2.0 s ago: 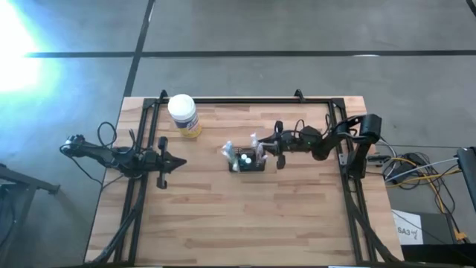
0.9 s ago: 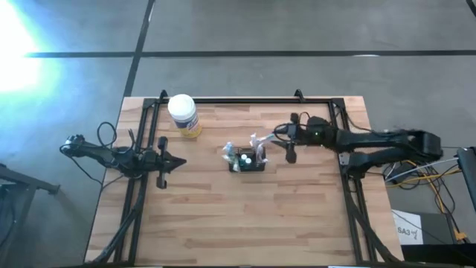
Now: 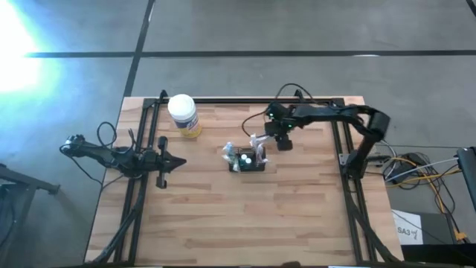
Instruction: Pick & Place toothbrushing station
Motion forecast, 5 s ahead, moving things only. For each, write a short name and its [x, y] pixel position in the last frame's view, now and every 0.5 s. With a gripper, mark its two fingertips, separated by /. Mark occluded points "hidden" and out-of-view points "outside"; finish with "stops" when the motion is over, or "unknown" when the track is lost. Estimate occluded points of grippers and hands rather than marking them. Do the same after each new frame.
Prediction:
plastic-wrapped toothbrush: [262, 138] [263, 138] [263, 122] [263, 107] [263, 130] [245, 139] [231, 147] [225, 151] [225, 152] [219, 150] [213, 146]
robot's left gripper: [187, 162]/[187, 163] [187, 163]/[187, 164] [187, 163]/[187, 163] [187, 162]/[187, 163] [190, 155]/[190, 156] [204, 144]/[205, 147] [218, 138]/[222, 152] [223, 135]/[227, 148] [228, 144]/[228, 145] [206, 139]/[207, 140] [205, 145]/[206, 147]
robot's right gripper: [274, 138]/[272, 132] [275, 138]/[274, 133] [275, 125]/[275, 124] [270, 113]/[270, 113] [264, 132]/[264, 132] [248, 142]/[248, 141] [231, 149]/[231, 149] [228, 150]/[228, 149] [229, 150]/[228, 149] [254, 148]/[251, 139] [284, 148]/[284, 147]

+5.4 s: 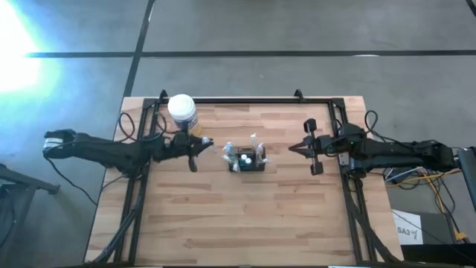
plastic-wrapped toothbrush: [207, 144] [221, 143] [229, 145] [234, 149] stops
robot's left gripper: [212, 141]/[213, 142] [225, 139]/[225, 141] [232, 141]/[232, 142] [236, 146]/[236, 147] [236, 145]/[237, 148] [233, 138]/[234, 147] [222, 131]/[223, 141] [234, 133]/[235, 139] [235, 139]/[236, 141] [230, 135]/[230, 137] [201, 146]/[201, 146]

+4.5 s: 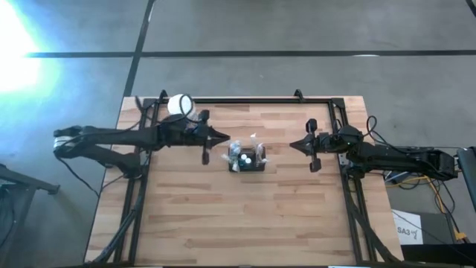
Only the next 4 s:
robot's left gripper: [230, 135]/[230, 137] [201, 146]/[201, 146] [193, 153]/[193, 153] [187, 151]/[187, 151] [187, 155]/[187, 155] [184, 159]/[184, 159] [186, 158]/[186, 158] [186, 155]/[186, 156] [186, 150]/[186, 150]
robot's right gripper: [290, 145]/[290, 145] [290, 145]/[290, 145] [295, 138]/[295, 138] [295, 140]/[295, 140] [297, 146]/[297, 146] [302, 155]/[302, 155] stops

